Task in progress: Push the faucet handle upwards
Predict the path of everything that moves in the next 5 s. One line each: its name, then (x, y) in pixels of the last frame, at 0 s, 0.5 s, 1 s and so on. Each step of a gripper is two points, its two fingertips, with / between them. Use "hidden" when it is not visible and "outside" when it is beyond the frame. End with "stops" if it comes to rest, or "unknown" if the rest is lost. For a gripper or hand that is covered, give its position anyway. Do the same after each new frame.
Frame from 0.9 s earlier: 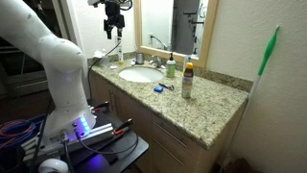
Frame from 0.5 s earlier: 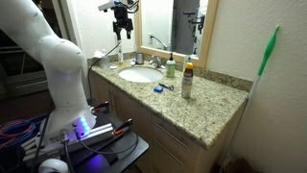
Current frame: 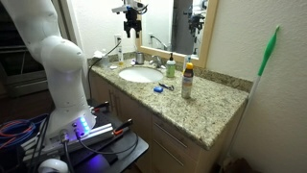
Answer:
gripper: (138, 38)/(129, 38) (140, 51)/(132, 51) (145, 54)/(137, 53) (151, 57)/(145, 55) (154, 58)/(148, 56) (157, 58)/(151, 56) (157, 60)/(153, 58) (155, 59)/(154, 58) (155, 58)/(154, 57) (155, 55)/(154, 53) (153, 43)/(152, 40)

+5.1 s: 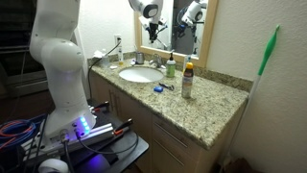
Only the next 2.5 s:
gripper: (152, 43)/(151, 40) (152, 51)/(147, 47) (154, 56)/(149, 53) (157, 57)/(152, 54) (156, 56)/(153, 54) (155, 55)/(154, 54)

